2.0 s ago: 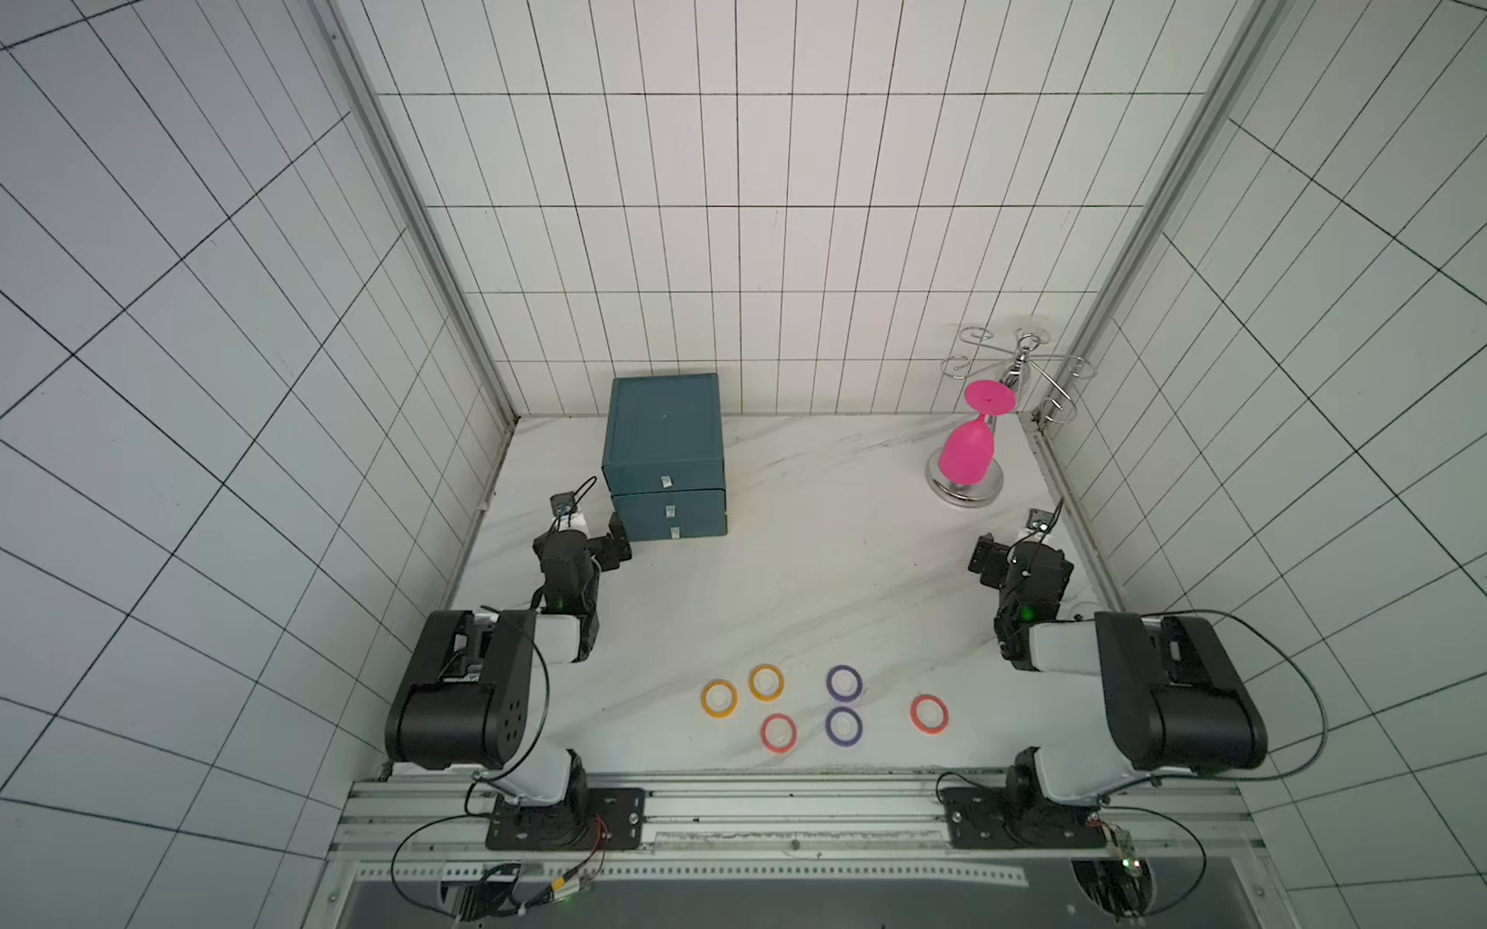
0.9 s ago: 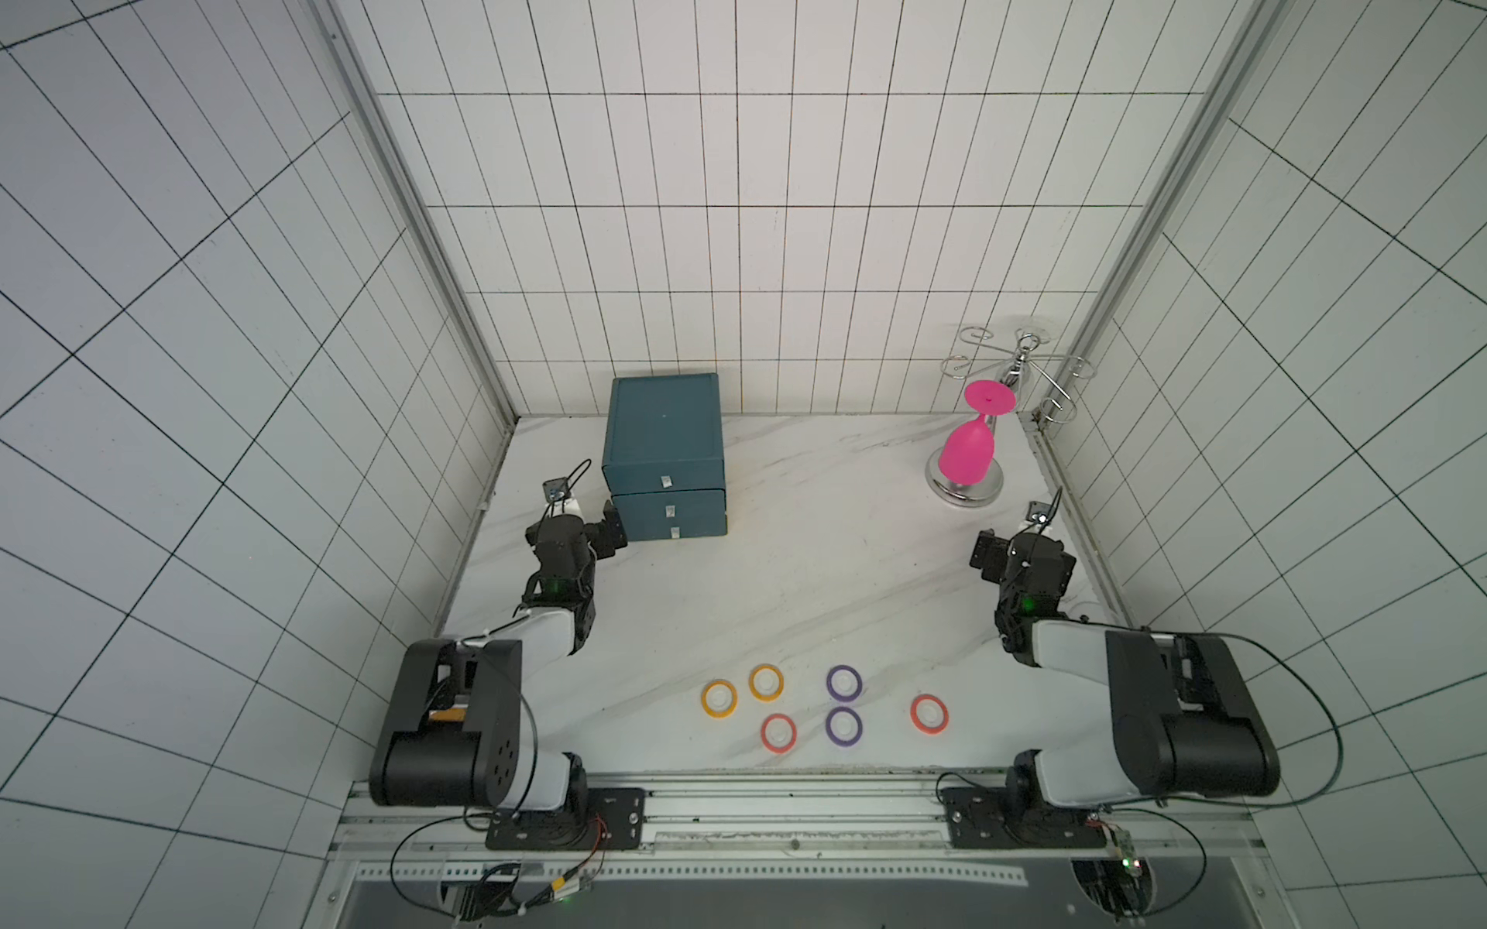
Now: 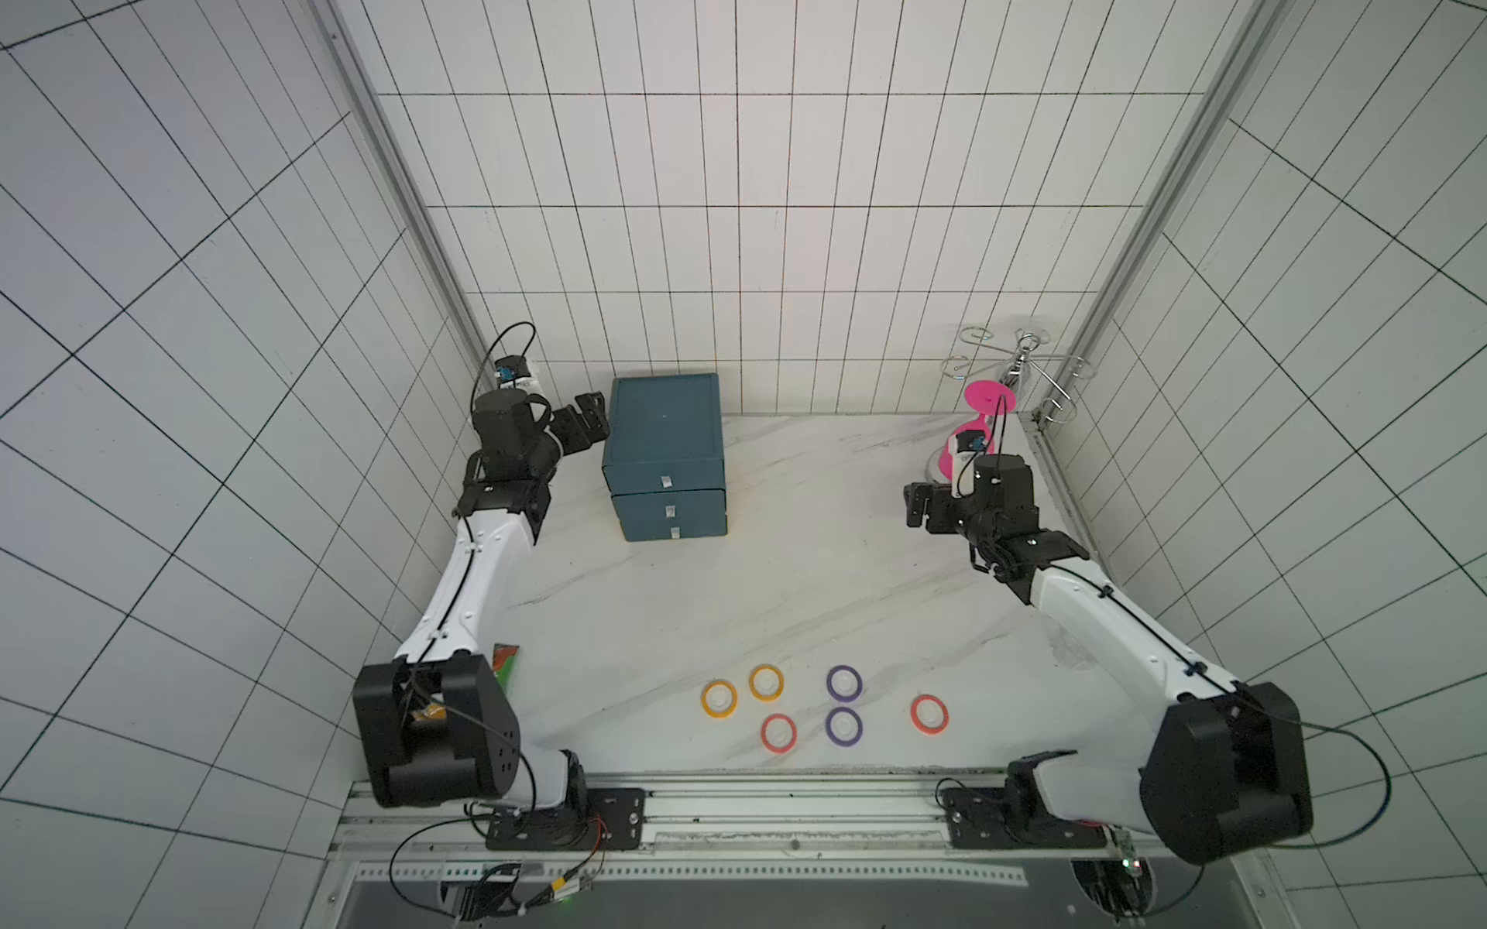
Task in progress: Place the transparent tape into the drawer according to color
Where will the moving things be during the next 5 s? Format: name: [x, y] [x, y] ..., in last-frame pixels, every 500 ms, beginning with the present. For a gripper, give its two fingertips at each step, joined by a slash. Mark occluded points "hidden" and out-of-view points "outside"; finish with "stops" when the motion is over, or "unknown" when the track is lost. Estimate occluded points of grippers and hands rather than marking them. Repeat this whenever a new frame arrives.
teal drawer cabinet: [665, 453] [665, 453] [695, 453] [743, 455] [750, 457] [753, 458] stops
teal top drawer: [665, 476] [665, 476] [697, 474] [746, 478] [754, 480] [758, 481] [761, 481] [764, 481] [764, 481] [773, 485] [782, 496]
teal middle drawer: [669, 504] [669, 504] [699, 504] [746, 506] [754, 508] [758, 509] [761, 509] [764, 509] [764, 509] [769, 511] hidden
robot's left gripper: [547, 414]/[599, 397] [597, 427]/[636, 412] [638, 428]/[672, 421] [684, 431]/[715, 427] [686, 443]/[719, 438] [696, 456]/[725, 451] [699, 457]/[726, 451] stops
robot's right gripper: [906, 490]/[962, 491] [896, 498]/[950, 498] [893, 497]/[947, 497] [884, 498]/[935, 497] [829, 505]/[875, 498] [766, 505]/[799, 503] [760, 480]/[782, 483] [763, 478]/[777, 482] [772, 479]/[774, 480] [781, 487]/[783, 487] [798, 519]/[799, 519]

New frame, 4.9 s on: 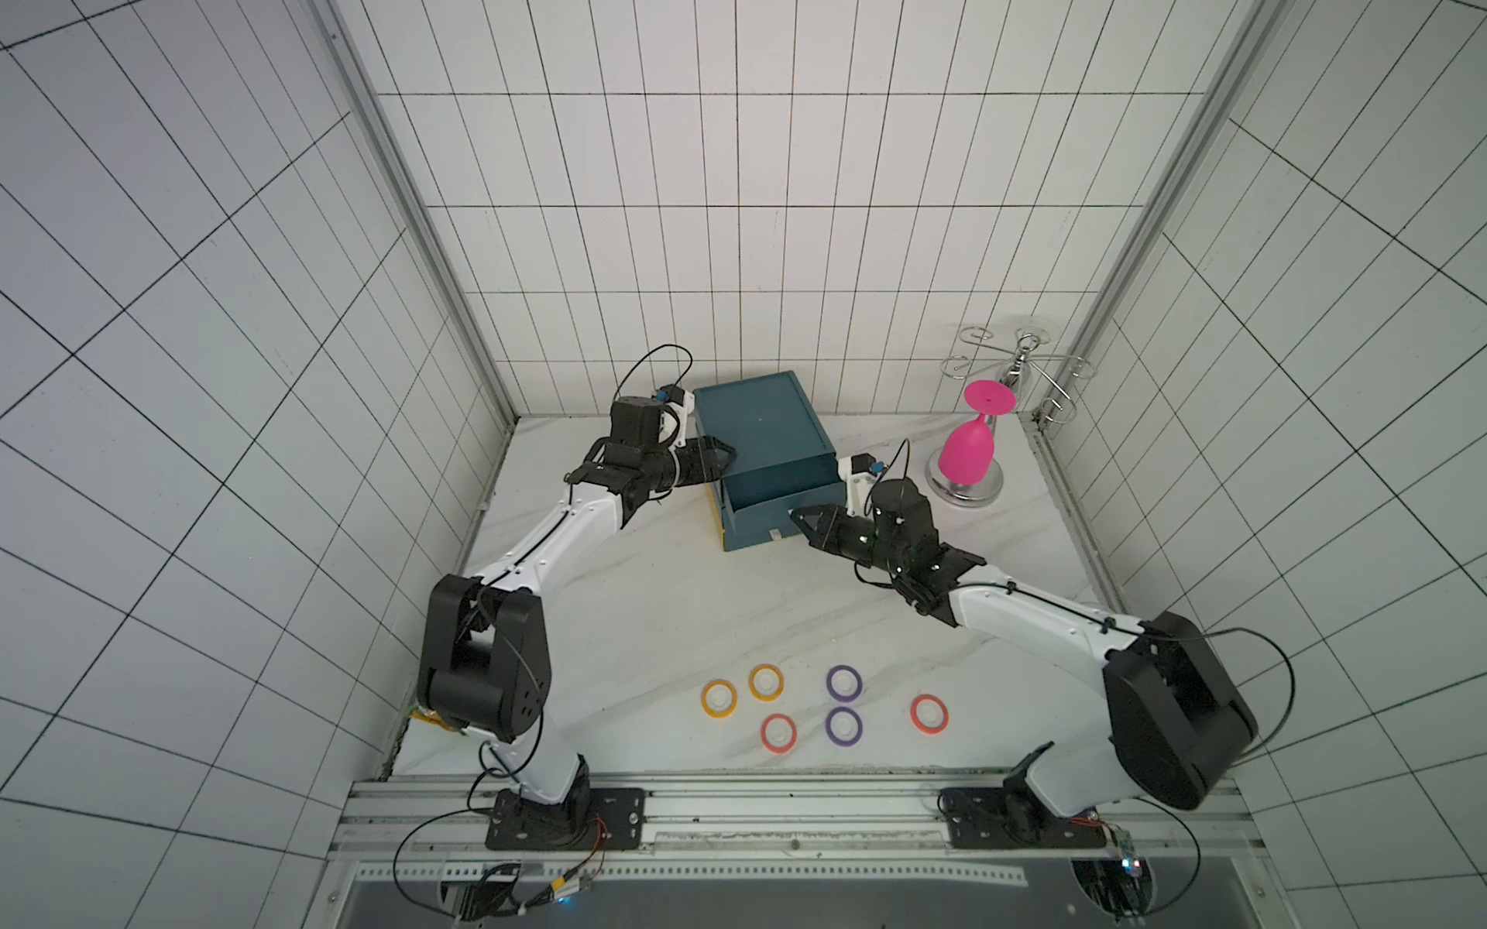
robot's left gripper: [710, 459]/[734, 455] [709, 459]/[733, 454] [699, 466]/[732, 459] [668, 484]/[712, 472] [649, 525]/[694, 511] [648, 539]/[693, 524] [648, 539]/[693, 524] [646, 539]/[692, 524] [645, 546]/[691, 531] [644, 557]/[689, 542] [649, 586]/[694, 569]
robot's right gripper: [795, 512]/[797, 513] [799, 531]/[806, 534] [813, 564]/[851, 569] [873, 648]/[919, 649] [895, 689]/[933, 687] [897, 705]/[924, 704] [901, 718]/[927, 717] [908, 722]/[918, 721] [913, 714]/[923, 714] [903, 650]/[914, 650] [871, 524]/[880, 523]

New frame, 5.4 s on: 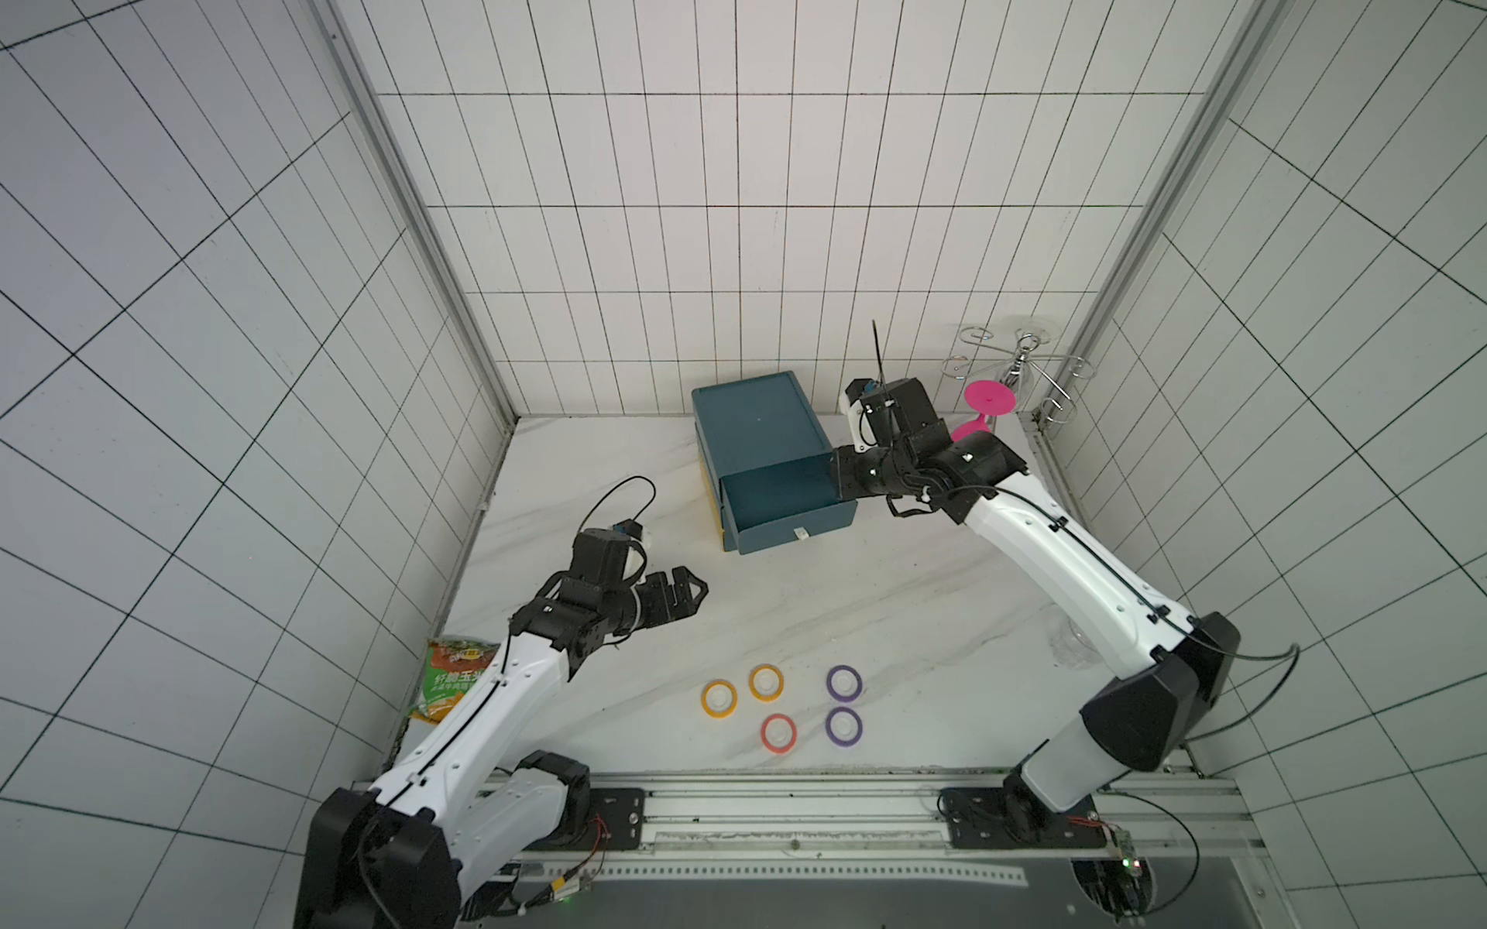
robot's left gripper: [659, 604]/[705, 588] [675, 626]/[726, 619] [695, 655]/[747, 665] [723, 686]/[769, 707] [753, 718]/[786, 740] [756, 721]/[782, 740] [757, 723]/[776, 737] [764, 726]/[770, 731] [761, 718]/[767, 722] [757, 706]/[757, 706] [763, 705]/[789, 726]
robot's right gripper: [833, 469]/[842, 469] [808, 480]/[830, 478] [817, 483]/[858, 480] [837, 534]/[888, 532] [879, 564]/[930, 569] [892, 564]/[941, 574] stops

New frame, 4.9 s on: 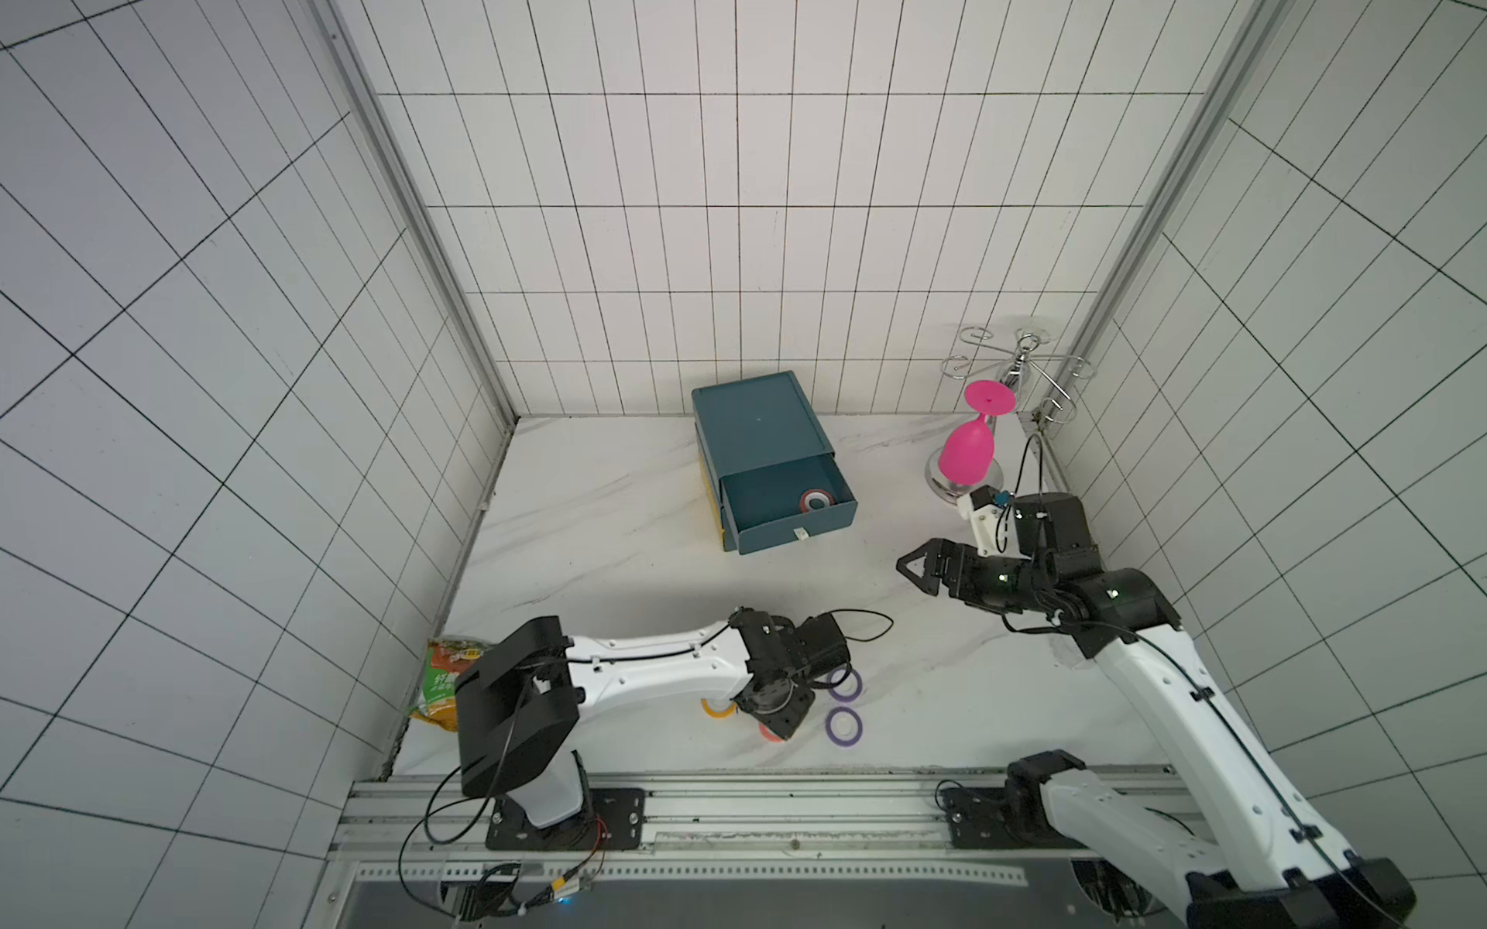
red tape roll: [774, 722] [776, 727] [776, 729] [773, 724] [769, 718] [767, 713] hidden hidden hidden hidden [778, 503]
robot's left gripper: [762, 699]/[788, 719] [772, 722]/[795, 743] [780, 733]/[795, 747] [786, 734]/[792, 739] [777, 721]/[783, 726] [774, 708]/[780, 712] [796, 665]/[802, 670] [798, 564]/[805, 568] [789, 497]/[795, 500] [762, 486]/[790, 501] [711, 465]/[765, 476]
robot's right gripper: [899, 564]/[943, 579] [902, 568]/[946, 584] [905, 571]/[949, 587] [906, 570]/[949, 587] [906, 569]/[949, 587] [904, 570]/[946, 587] [901, 566]/[943, 583] [896, 559]/[938, 577] [895, 551]/[935, 571] [893, 547]/[934, 568] [861, 559]/[905, 569]

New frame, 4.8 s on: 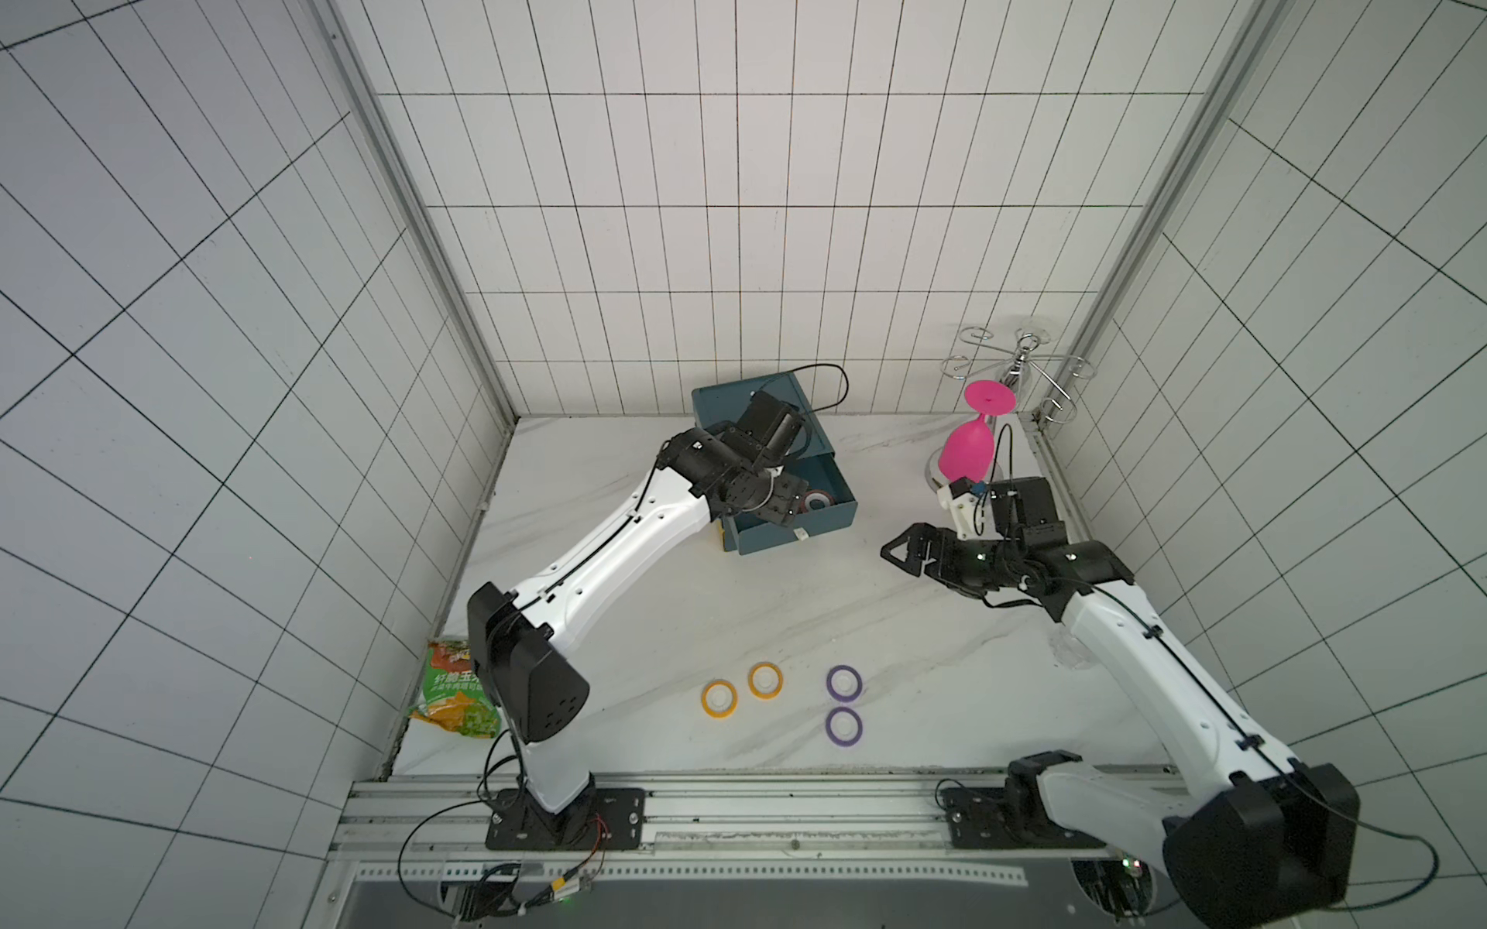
red tape roll: [815, 502] [815, 502] [815, 502] [815, 502] [811, 493] [805, 478] [802, 469] hidden hidden hidden hidden
red tape roll: [778, 502] [778, 504] [778, 504] [777, 503] [773, 493] [767, 479] [764, 471] hidden hidden hidden hidden
robot's left gripper: [746, 481]/[790, 500] [696, 447]/[751, 451] [699, 445]/[739, 442] [708, 451]/[733, 449] stops
robot's right gripper: [881, 552]/[923, 570] [832, 556]/[876, 555] [807, 552]/[848, 543] [795, 543]/[830, 533] [789, 530]/[813, 522] [782, 506]/[801, 500] [772, 491]/[790, 485] [770, 486]/[787, 481] [773, 514]/[797, 510] stops

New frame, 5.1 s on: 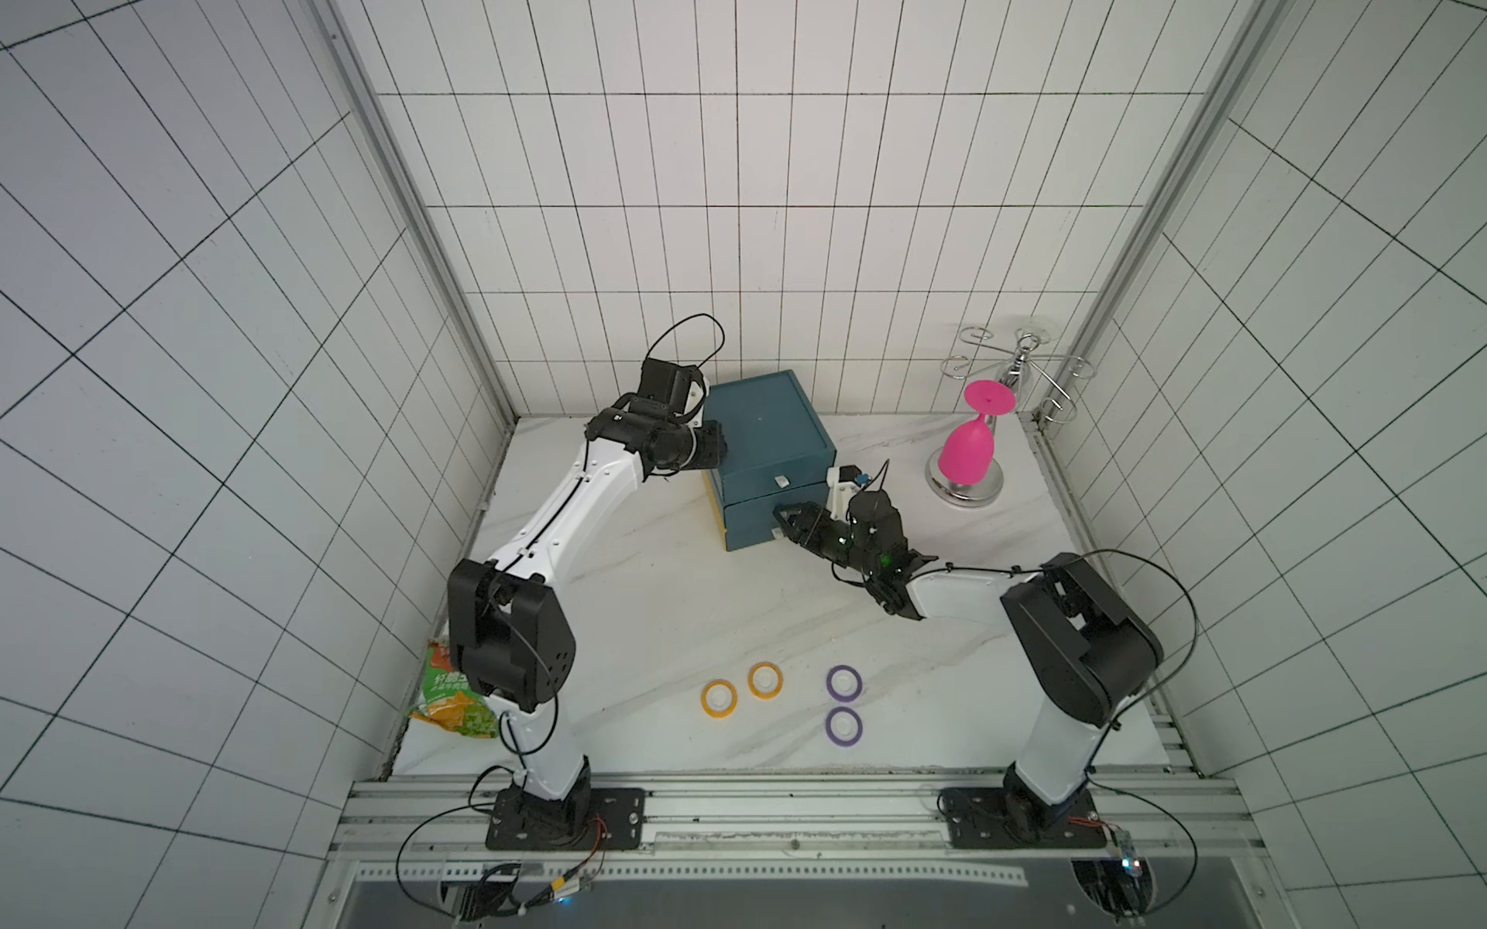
teal middle drawer: [774, 509] [774, 509] [774, 509] [776, 507] [778, 511] [783, 525] [785, 539] stops
robot's left gripper: [713, 452]/[727, 451] [713, 451]/[726, 450] [714, 450]/[725, 449] [716, 448]/[725, 448] [717, 448]/[725, 448] [717, 448]/[725, 448] [720, 448]/[728, 448] [704, 466]/[739, 463] [663, 512]/[707, 503] [654, 559]/[699, 547] [653, 565]/[696, 552]
robot's right gripper: [777, 508]/[791, 517] [778, 510]/[790, 519] [778, 511]/[788, 519] [780, 509]/[784, 512] [784, 516]/[785, 517] [790, 553]/[791, 553] [784, 577]/[795, 583] [801, 600]/[836, 605] [839, 665]/[877, 661] [846, 682]/[879, 673] [843, 686]/[867, 679]

